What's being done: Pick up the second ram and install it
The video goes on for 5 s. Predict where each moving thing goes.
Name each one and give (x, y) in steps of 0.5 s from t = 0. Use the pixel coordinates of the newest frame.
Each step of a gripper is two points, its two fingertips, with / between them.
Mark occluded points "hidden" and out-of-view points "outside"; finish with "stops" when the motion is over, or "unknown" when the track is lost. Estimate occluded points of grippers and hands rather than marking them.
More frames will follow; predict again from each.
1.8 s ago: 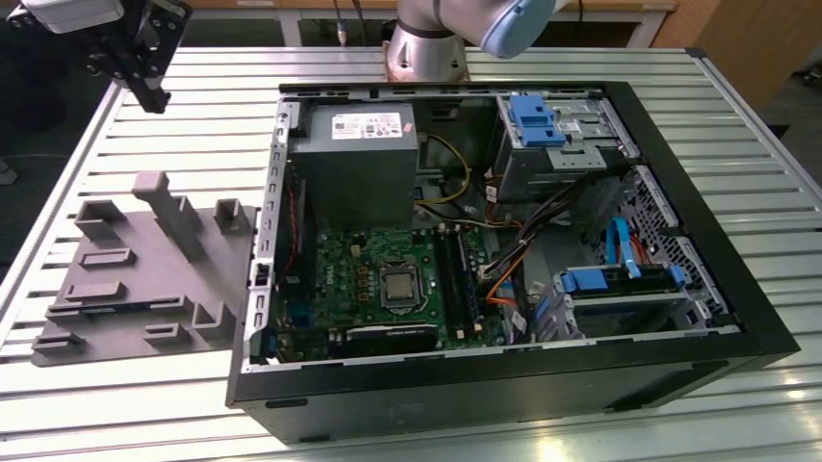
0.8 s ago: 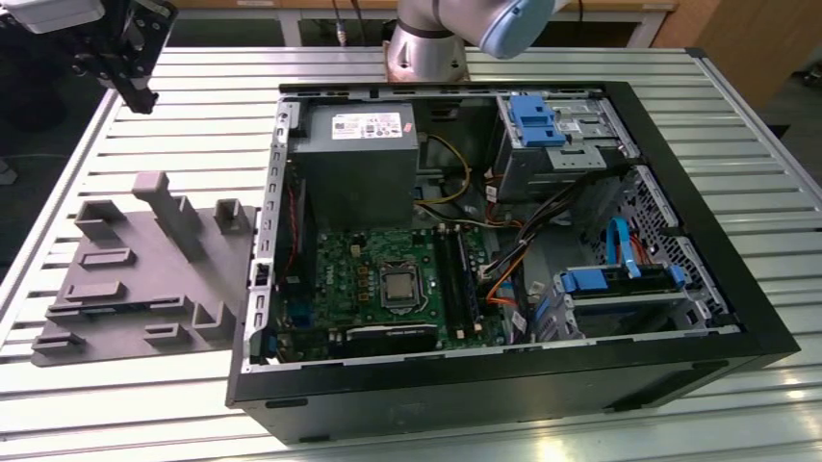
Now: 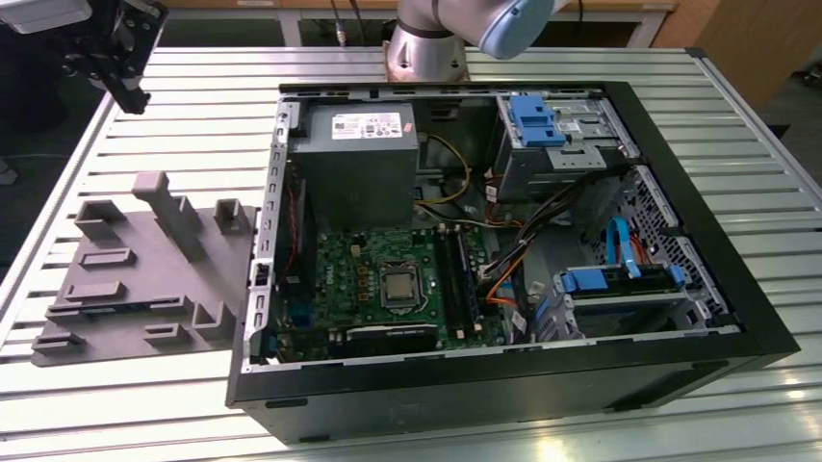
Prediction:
gripper: (136, 111)/(136, 111) (131, 111)/(131, 111) (126, 111)/(125, 111) (122, 112)/(122, 112) (120, 114)/(119, 114) (118, 115)/(117, 115) (115, 116)/(115, 116) (113, 116)/(112, 116) stops

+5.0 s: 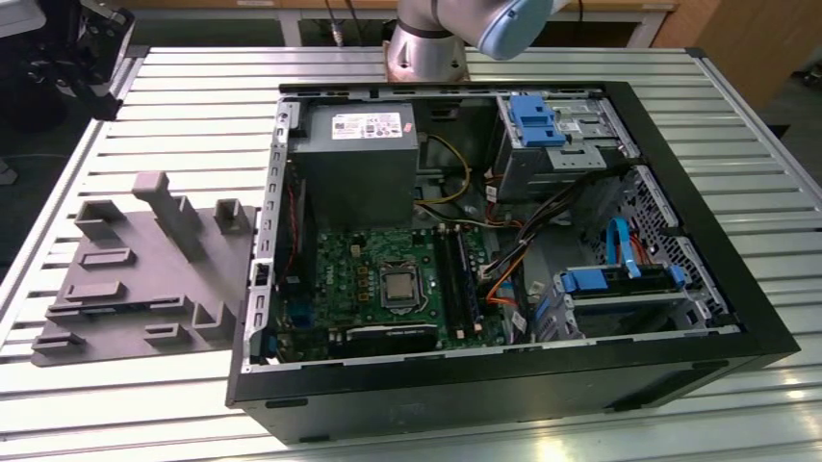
gripper: (107, 118)/(106, 118) (105, 118)/(104, 118) (103, 118)/(102, 118) (100, 119)/(99, 119) (99, 119)/(98, 119) (97, 119)/(97, 119) (95, 119)/(94, 119) (92, 120)/(91, 120) (89, 121)/(88, 121) (85, 122)/(85, 122) (81, 125)/(81, 125)

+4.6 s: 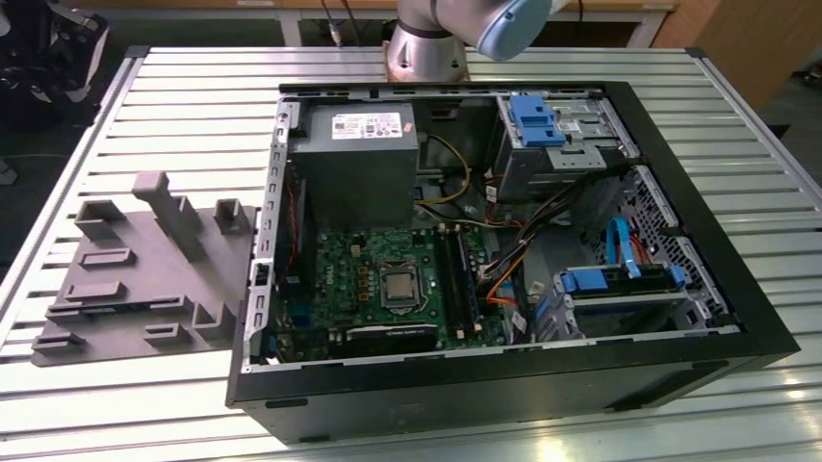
gripper: (84, 123)/(84, 123) (80, 126)/(80, 126) (77, 128)/(76, 128) (74, 131)/(73, 131) (72, 132)/(71, 132) (69, 134)/(68, 134) (67, 134)/(66, 134) (65, 135)/(64, 135) (62, 135)/(62, 135) stops

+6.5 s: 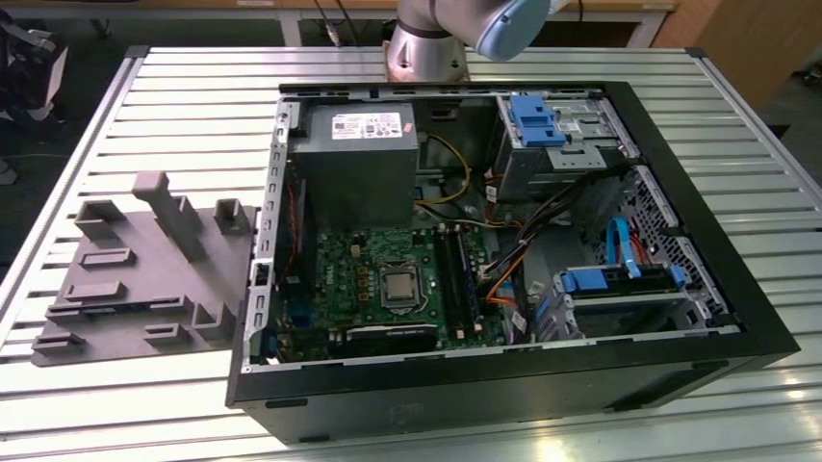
gripper: (50, 141)/(49, 141) (47, 142)/(46, 142) (45, 143)/(45, 143) (45, 144)/(44, 144) (44, 145)/(43, 145) (43, 146)/(42, 146) (43, 149)/(42, 149) (44, 153)/(43, 153) (44, 159)/(44, 159) (45, 164)/(44, 164) (46, 169)/(45, 169)

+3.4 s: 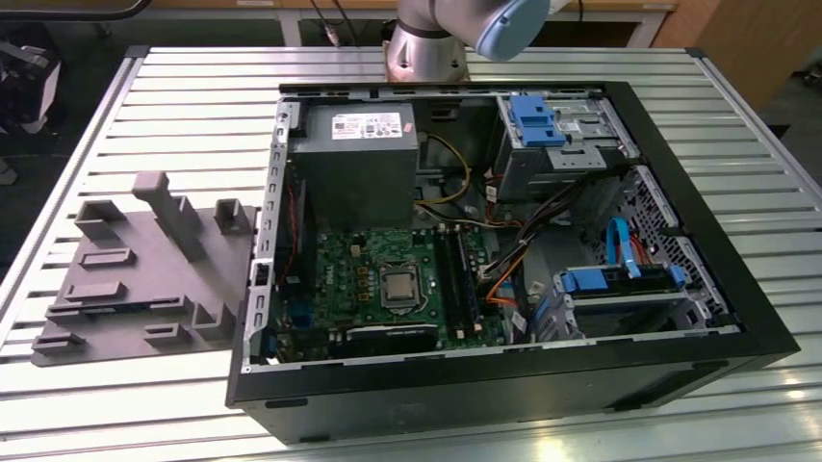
gripper: (43, 152)/(43, 152) (44, 158)/(44, 158) (45, 163)/(44, 163) (46, 168)/(45, 168) (46, 174)/(46, 174) (47, 179)/(47, 179) (48, 183)/(47, 183) (49, 187)/(48, 187) (50, 190)/(49, 190) stops

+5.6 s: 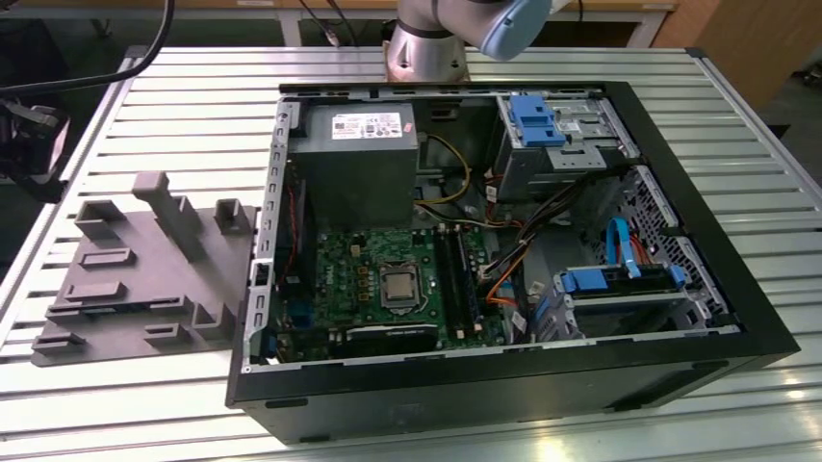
gripper: (52, 200)/(51, 200) (53, 205)/(52, 205) (53, 211)/(53, 211) (53, 217)/(53, 217) (53, 222)/(53, 222) (54, 227)/(53, 227) stops

